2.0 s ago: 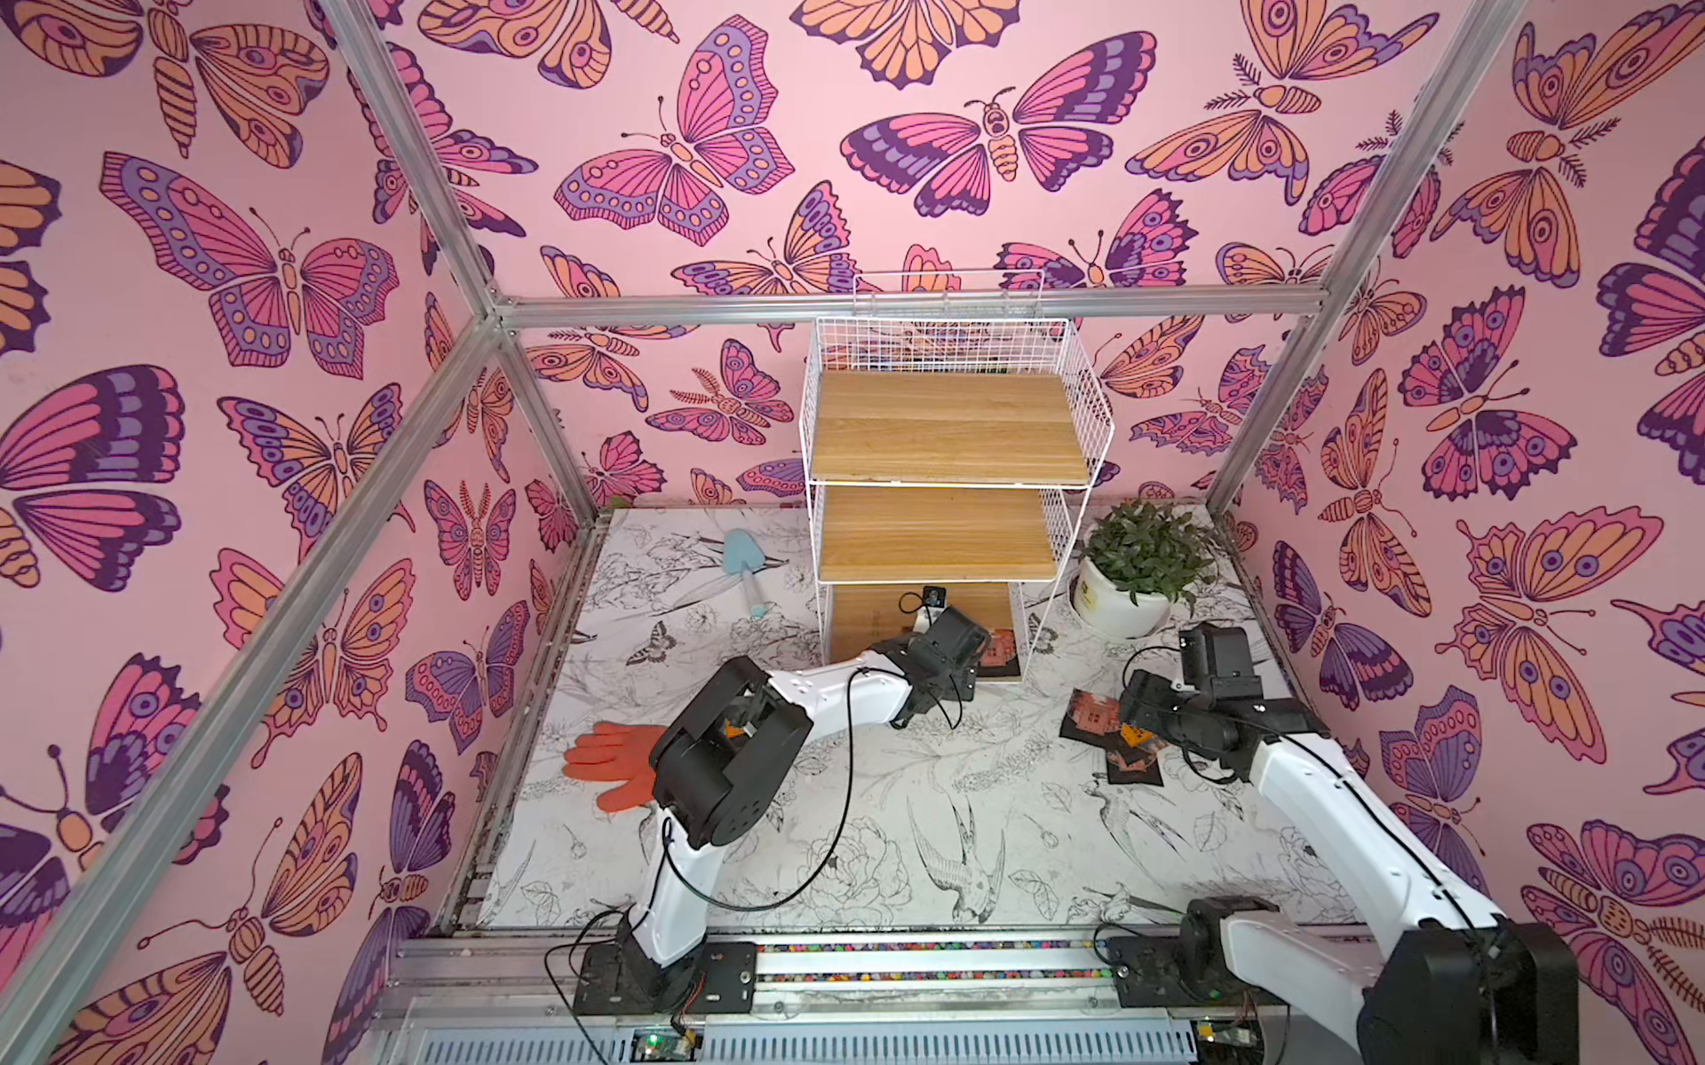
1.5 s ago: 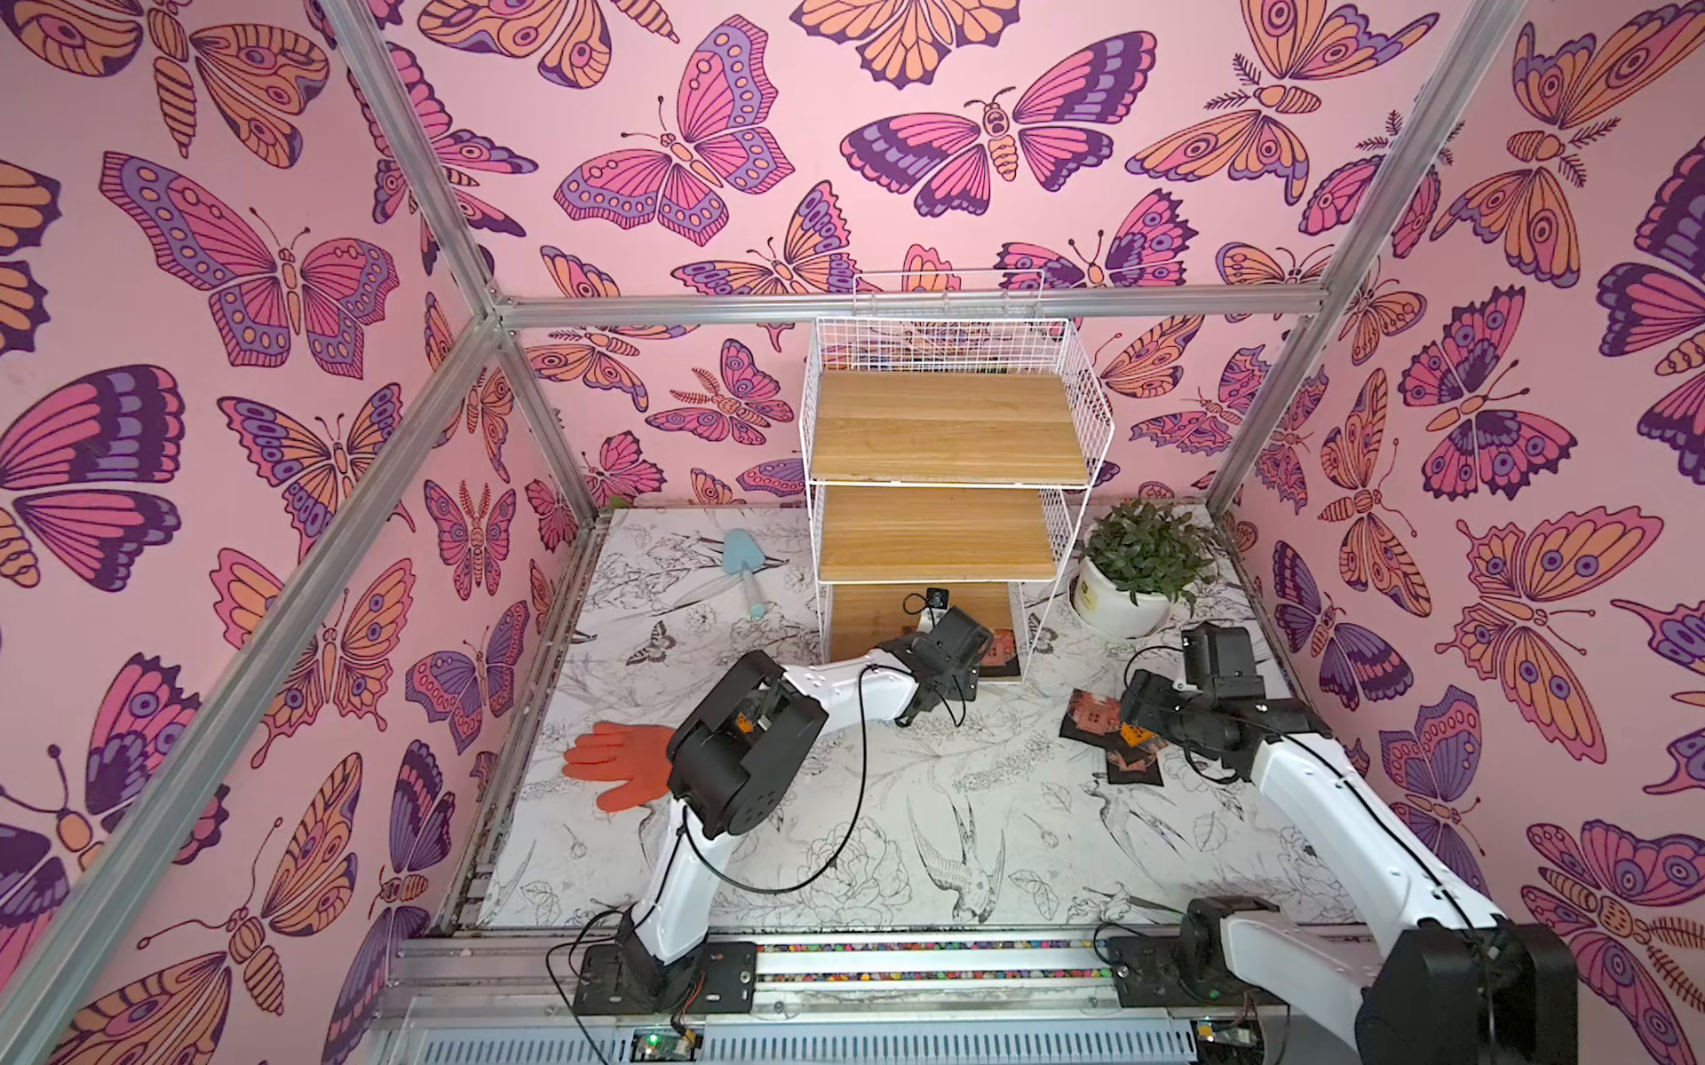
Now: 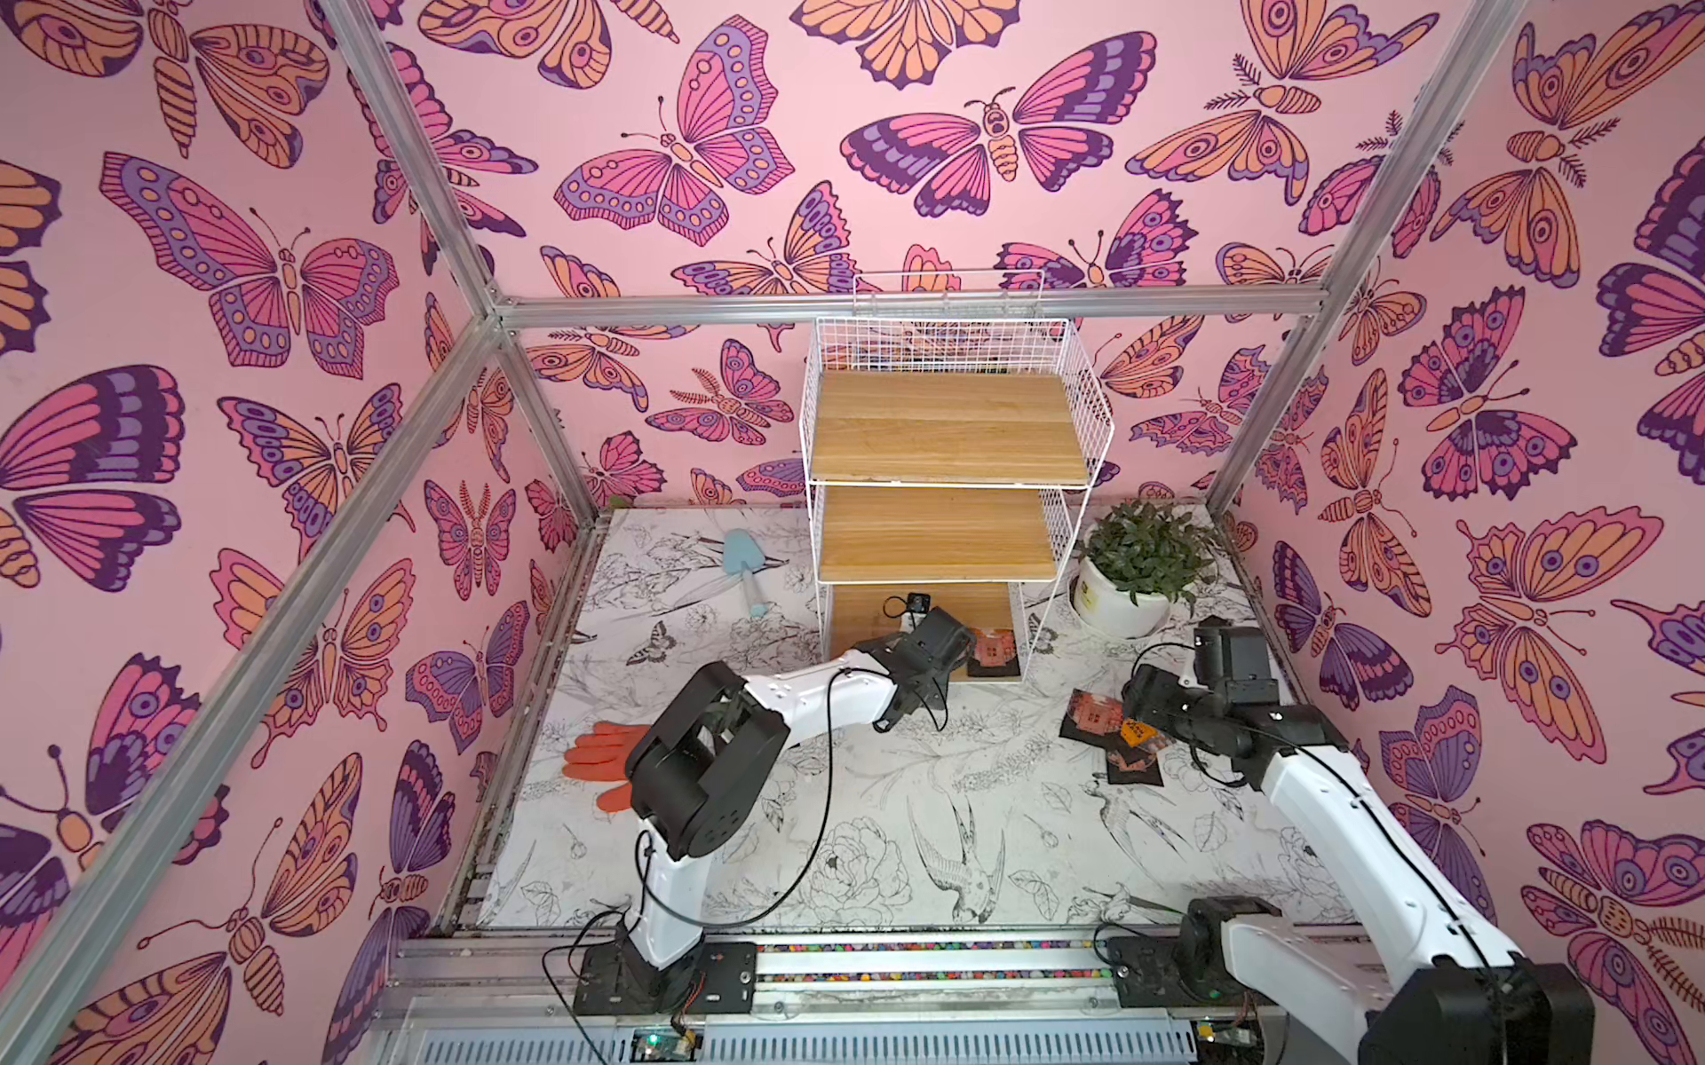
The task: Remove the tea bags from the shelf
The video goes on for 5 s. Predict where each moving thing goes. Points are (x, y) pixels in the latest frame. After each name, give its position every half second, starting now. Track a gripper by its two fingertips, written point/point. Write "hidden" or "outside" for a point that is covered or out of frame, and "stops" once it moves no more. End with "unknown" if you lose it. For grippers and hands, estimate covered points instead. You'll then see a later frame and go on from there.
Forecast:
robot's left gripper: (915, 677)/(918, 677) (861, 722)/(864, 722) (756, 735)/(759, 734) (730, 748)/(771, 744) (717, 733)/(774, 724) (714, 742)/(773, 731) stops
robot's right gripper: (1124, 689)/(1176, 712) (1118, 698)/(1169, 720) (1098, 715)/(1151, 734) (1091, 728)/(1146, 742) (1046, 736)/(1104, 733) (964, 714)/(1017, 696) (952, 685)/(1001, 661) (949, 668)/(998, 647) (955, 660)/(1006, 650) (958, 661)/(1010, 663) (957, 655)/(1009, 665)

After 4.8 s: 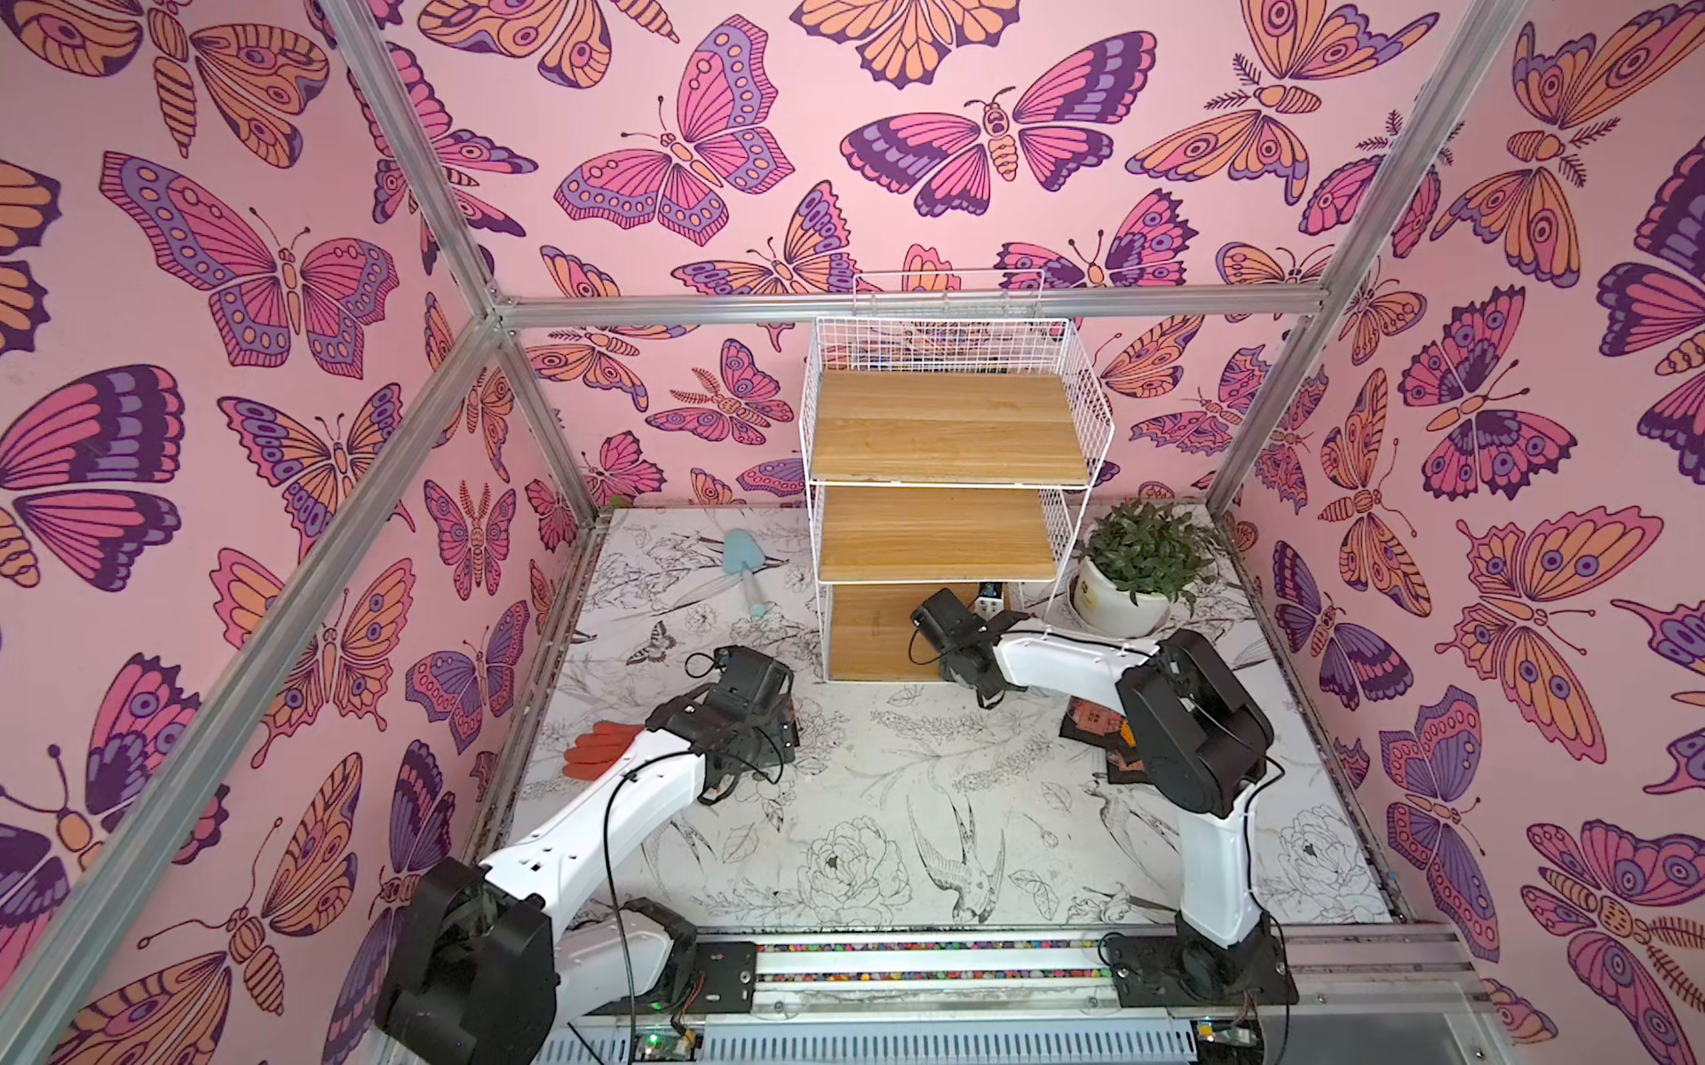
black tea bag with red print: hidden hidden hidden hidden hidden hidden (975, 687) (969, 685) (961, 682) (961, 699) (963, 722)
robot's right gripper: (963, 658)/(1015, 665) (950, 655)/(1002, 666) (945, 657)/(993, 664) (922, 691)/(968, 693) (923, 695)/(976, 690) (936, 679)/(999, 680) (938, 669)/(999, 675) (940, 666)/(985, 672) (941, 663)/(966, 666) (939, 662)/(944, 663) (940, 692)/(946, 692)

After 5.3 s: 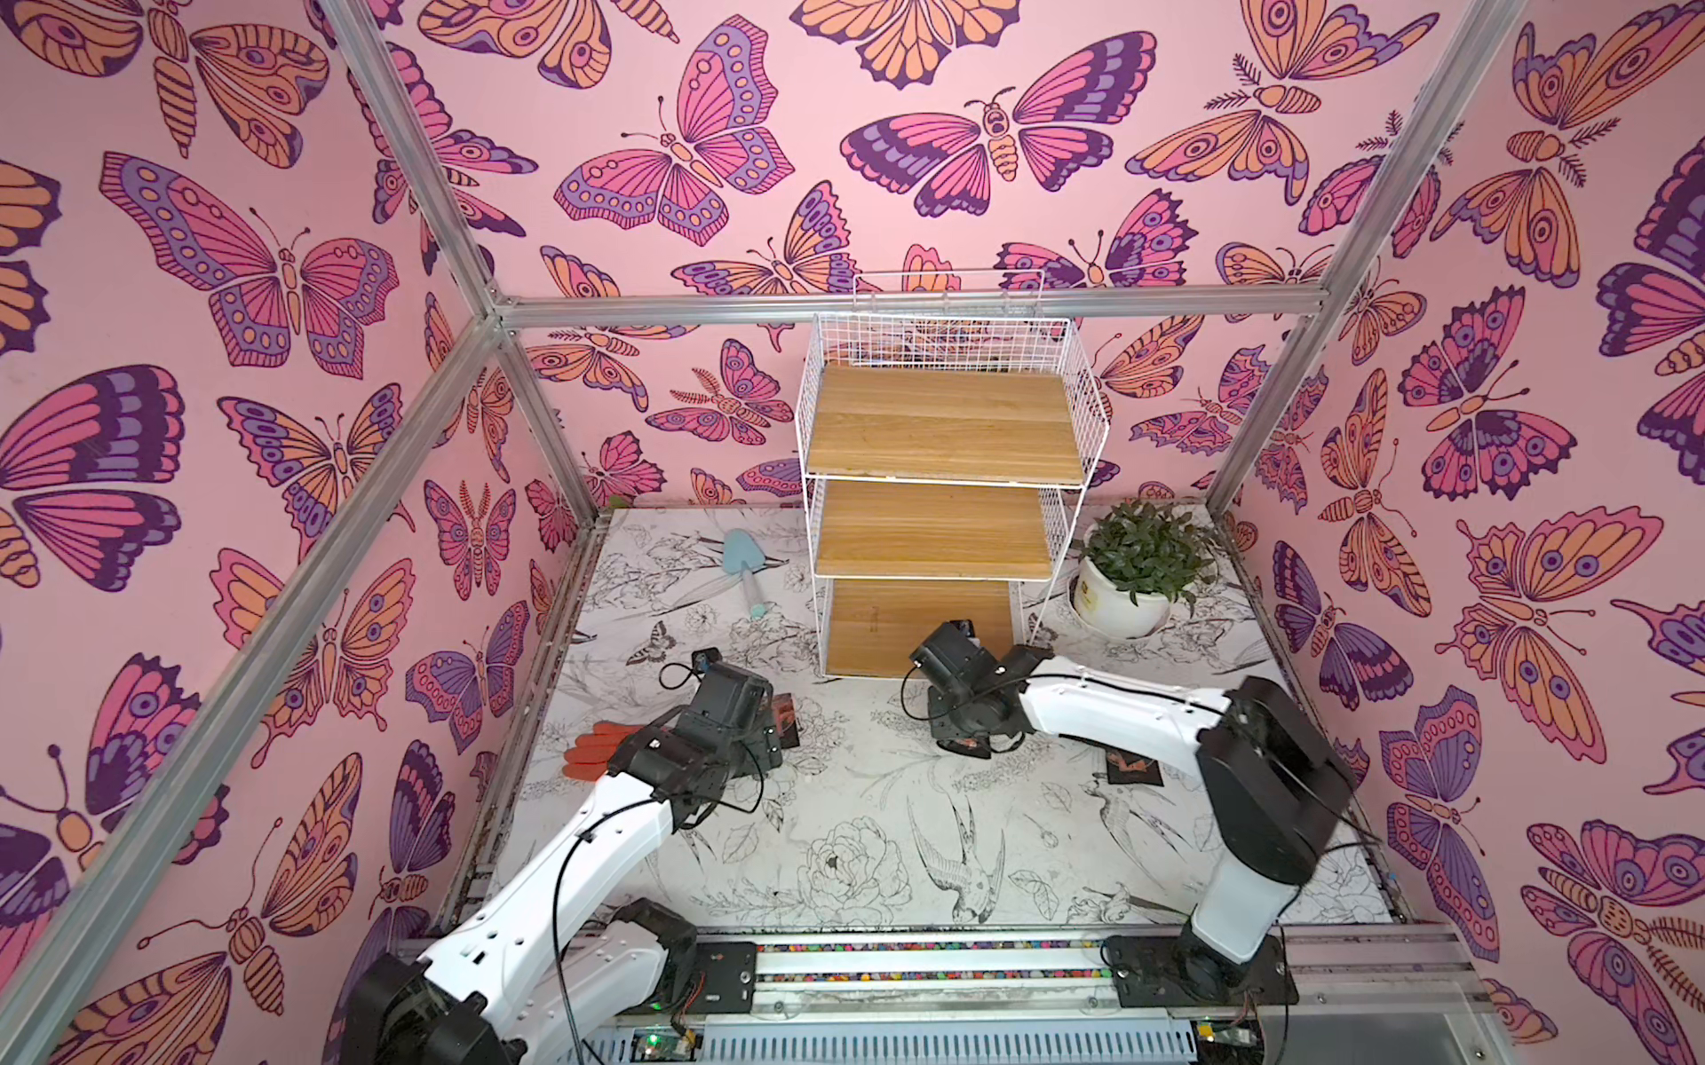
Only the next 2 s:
black tea bag with red print: (964, 735) (1111, 761) (1124, 761) stops
robot's left gripper: (707, 745)/(765, 732) (707, 742)/(765, 729) (708, 741)/(767, 728) (671, 712)/(742, 692) (657, 667)/(724, 663)
robot's right gripper: (952, 716)/(959, 715) (1097, 742)/(1105, 743) (1099, 732)/(1126, 736) (1135, 661)/(1212, 683) (1178, 679)/(1253, 707)

